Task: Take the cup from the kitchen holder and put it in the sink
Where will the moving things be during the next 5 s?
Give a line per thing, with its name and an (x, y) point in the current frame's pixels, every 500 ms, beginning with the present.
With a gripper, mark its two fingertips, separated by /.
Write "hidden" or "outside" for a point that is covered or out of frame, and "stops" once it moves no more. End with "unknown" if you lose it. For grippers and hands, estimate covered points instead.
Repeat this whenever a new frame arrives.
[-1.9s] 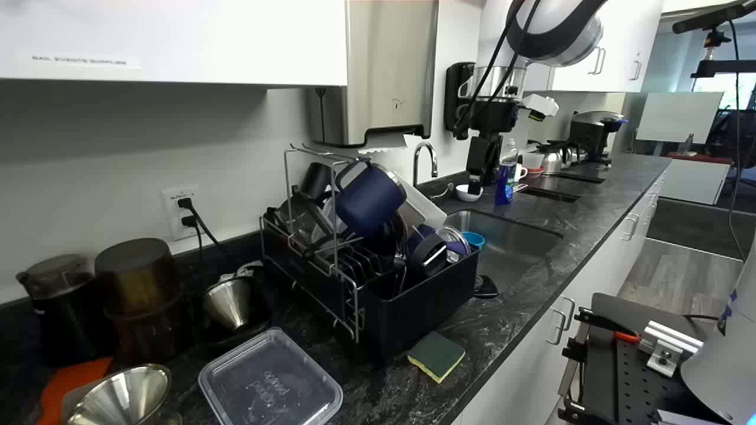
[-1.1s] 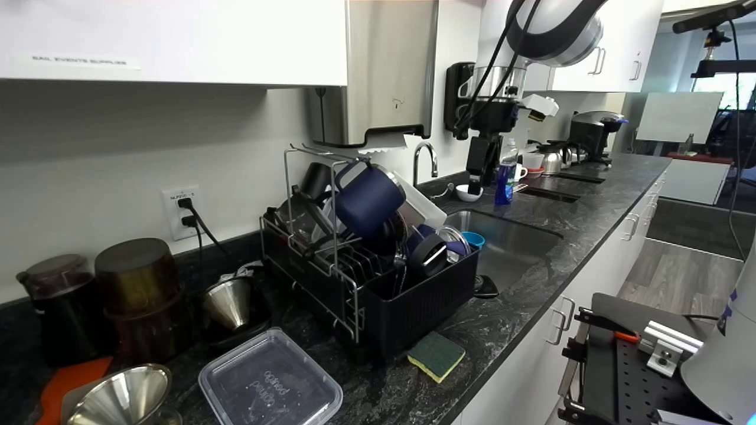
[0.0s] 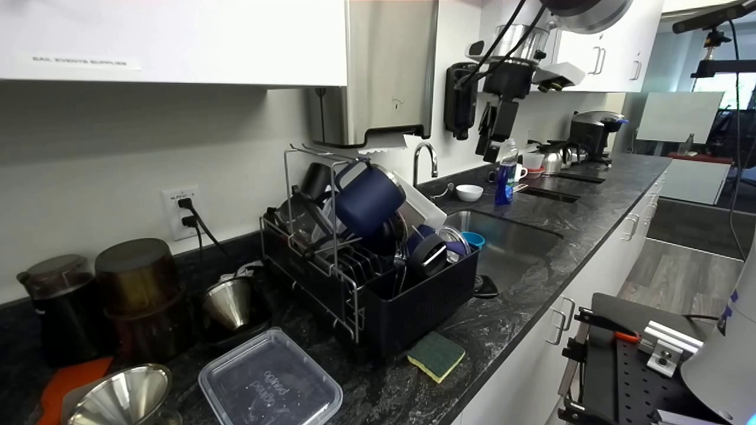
gripper: (479, 154)/(488, 161) (460, 160)/(484, 168) (442, 159)/(474, 164) (442, 159)/(474, 164) (427, 167)/(464, 172) (415, 173)/(457, 177) (411, 168)/(455, 171) (395, 173)/(436, 176) (387, 182)/(426, 187) (394, 201)/(433, 207) (386, 187)/(423, 194)

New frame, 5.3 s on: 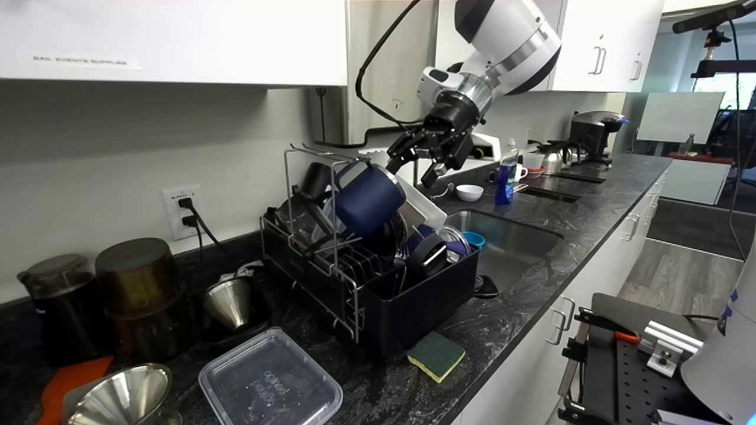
dark blue mug: (369, 198) (369, 198) (369, 198) (369, 198) (368, 198) (368, 197) (370, 197) (386, 203) (404, 205) (425, 192) (440, 178)
gripper: (387, 179)/(424, 187) (387, 182)/(423, 191) (384, 183)/(419, 194) (382, 186)/(416, 197) (386, 193)/(401, 200) (392, 197)/(394, 198) (394, 197)/(396, 198) (413, 199)/(416, 201) (433, 206)/(436, 208) (453, 188)/(456, 189) (467, 176)/(469, 177)

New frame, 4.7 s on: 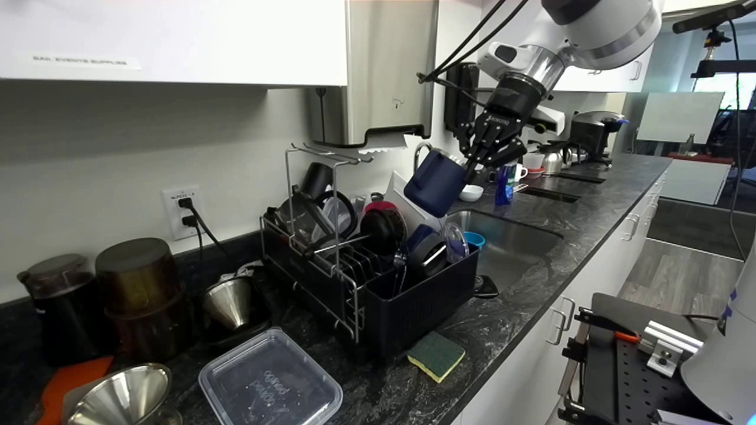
dark blue mug: (436, 182) (444, 175) (448, 151) (462, 126) (469, 130) (466, 155) (468, 174) (476, 188) (486, 198) stops
gripper: (461, 181)/(464, 182) (469, 173)/(472, 174) (473, 153)/(476, 154) (485, 124)/(487, 125) (488, 130)/(490, 131) (481, 153)/(482, 154) (482, 171)/(482, 171) (486, 185)/(487, 185) (495, 194)/(496, 195) stops

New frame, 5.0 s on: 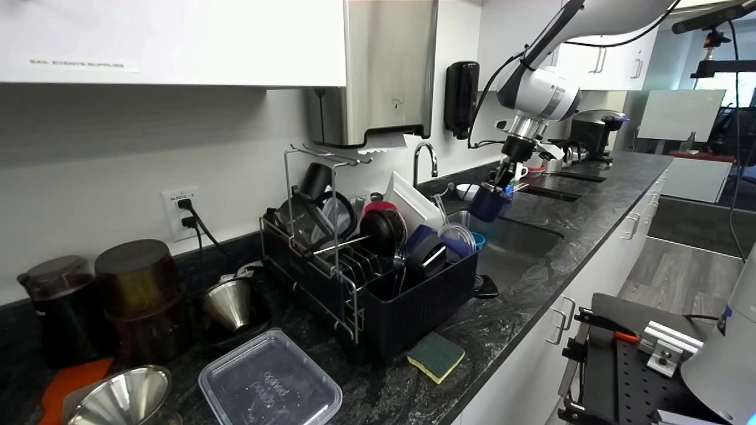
dark blue mug: (487, 202) (485, 206) (484, 215) (486, 222) (487, 229) (488, 244) (490, 253) stops
gripper: (494, 199)/(495, 199) (491, 203)/(492, 203) (487, 215)/(487, 216) (488, 220)/(488, 221) (486, 227)/(486, 228) (487, 244)/(487, 245) (490, 252)/(490, 253) (490, 250)/(489, 253) (495, 233)/(494, 242) (515, 209)/(516, 218) (523, 194)/(525, 197)

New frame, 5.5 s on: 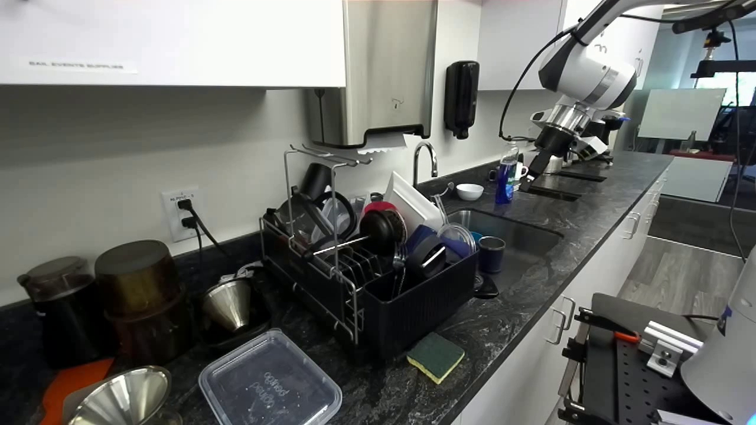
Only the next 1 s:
gripper: (523, 191)/(524, 192) (520, 194)/(518, 195) (510, 192)/(498, 194)

